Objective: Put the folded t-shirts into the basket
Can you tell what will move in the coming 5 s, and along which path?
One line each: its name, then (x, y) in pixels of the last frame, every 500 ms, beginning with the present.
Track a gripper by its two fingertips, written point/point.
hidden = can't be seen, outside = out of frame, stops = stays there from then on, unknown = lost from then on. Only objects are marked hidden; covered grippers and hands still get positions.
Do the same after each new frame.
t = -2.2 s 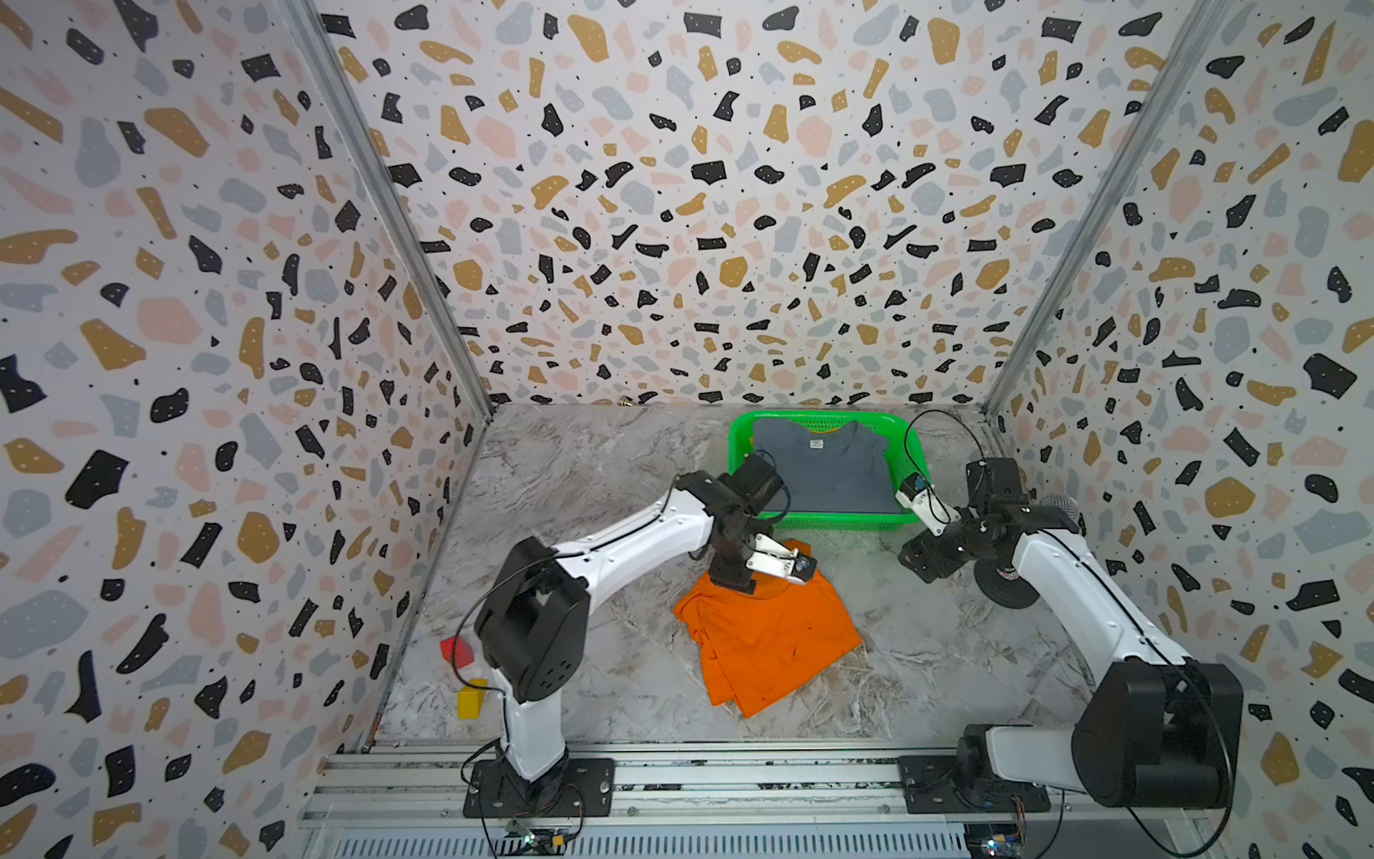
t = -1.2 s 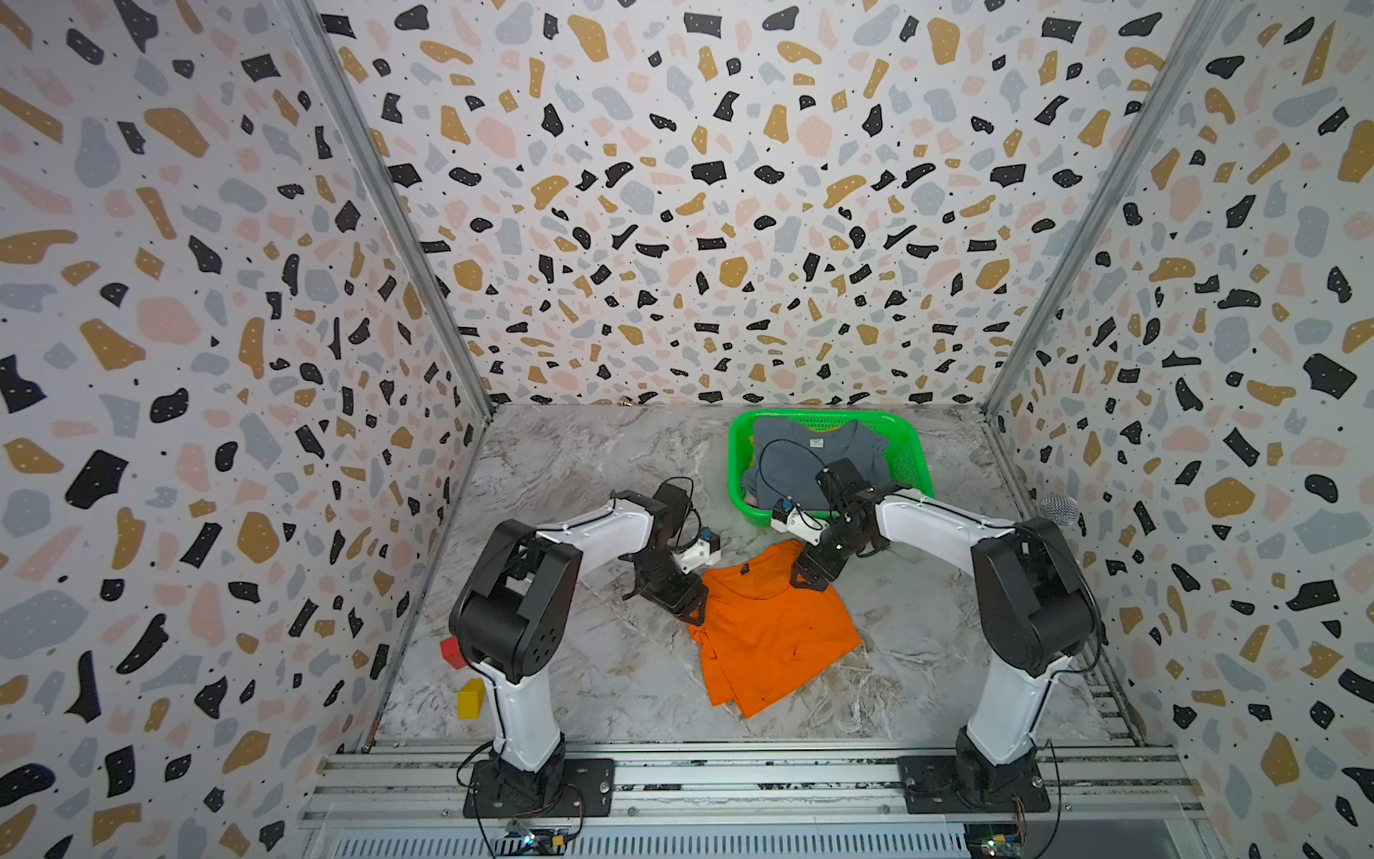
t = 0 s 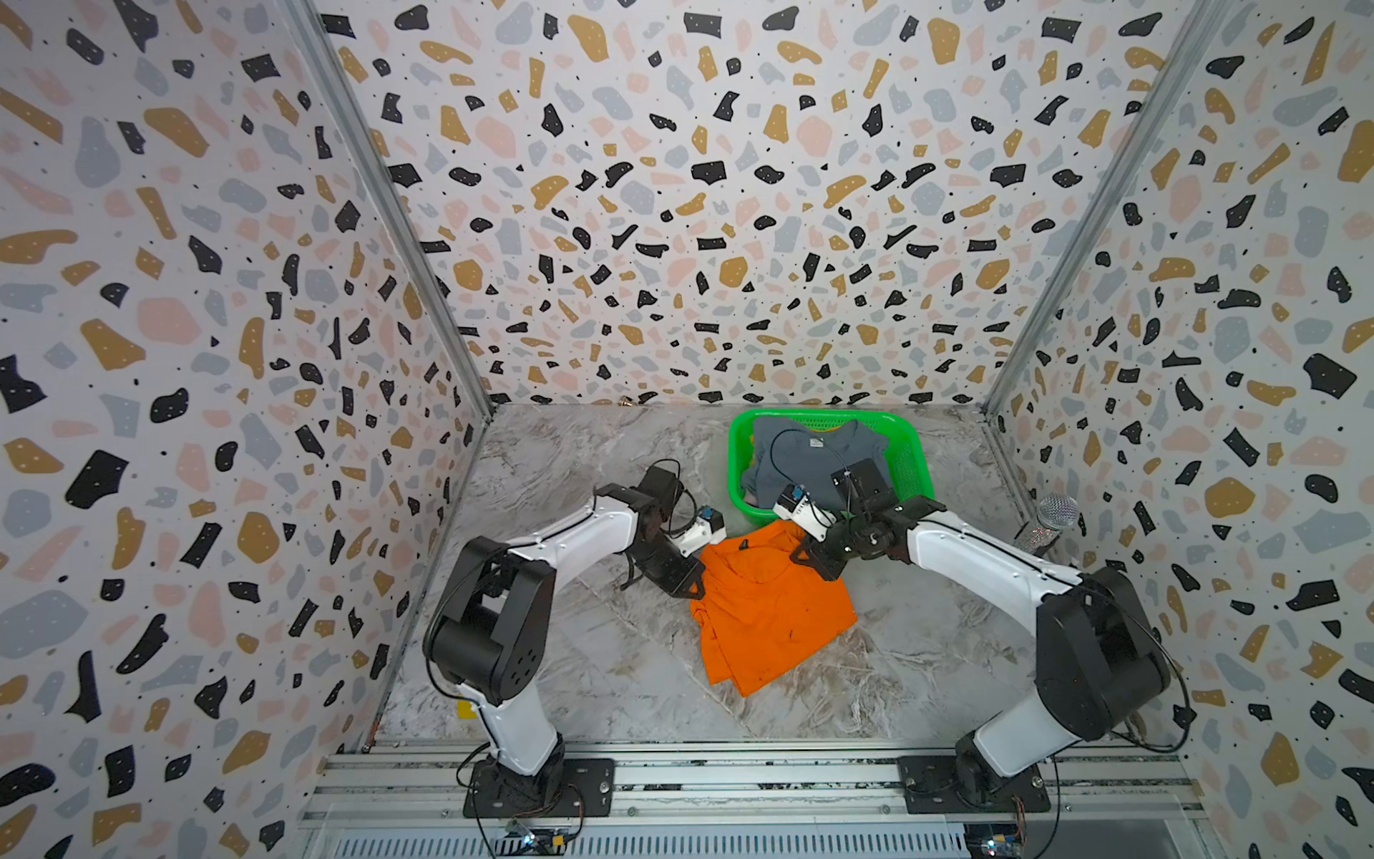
orange folded t-shirt: (771, 606) (777, 546) (802, 505) (825, 484) (826, 473) stops
left gripper: (693, 595)/(700, 591) (712, 532)/(719, 528) (736, 481)/(742, 477) (764, 455)/(770, 451) (772, 444)/(779, 440) (768, 440)/(775, 436) (764, 442)/(772, 435) (759, 465)/(776, 450) (760, 484)/(786, 467) (762, 507)/(788, 492) (720, 515)/(749, 496)
right gripper: (794, 558)/(801, 563) (822, 519)/(828, 523) (860, 490)/(867, 495) (876, 473)/(882, 477) (864, 455)/(871, 459) (856, 440)/(862, 445) (850, 441)/(858, 448) (850, 456)/(867, 472) (850, 475)/(872, 492) (848, 493)/(872, 510) (875, 487)/(902, 509)

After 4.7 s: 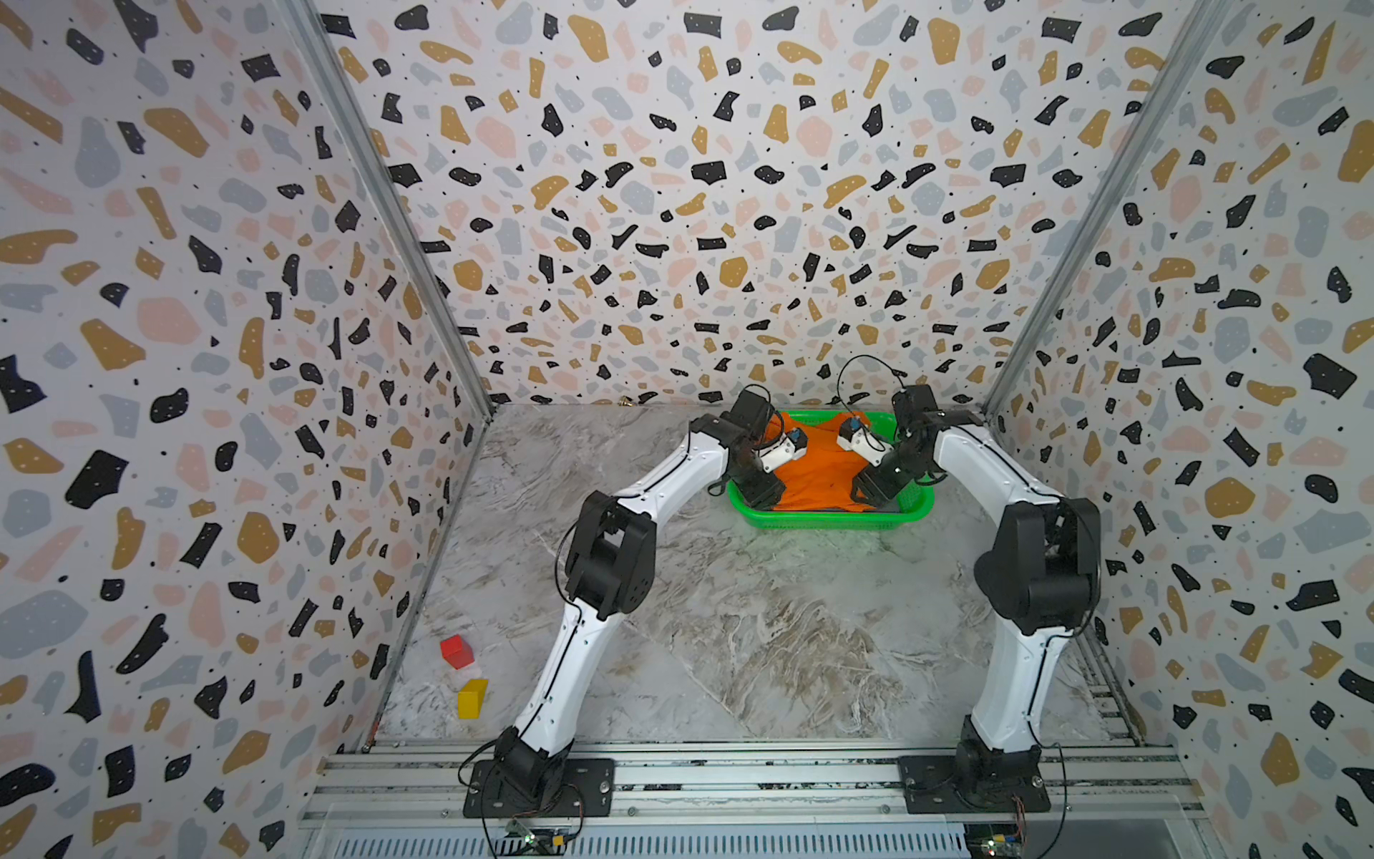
left gripper: (758, 509)/(786, 494) (695, 519)/(724, 497) (629, 564)/(659, 536) (557, 582)/(620, 573) (527, 557)/(615, 561) (535, 543)/(617, 544) stops
right gripper: (852, 492)/(876, 509) (890, 484)/(920, 509) (910, 523)/(940, 554) (909, 564)/(966, 577) (899, 558)/(982, 553) (891, 547)/(974, 544) stops

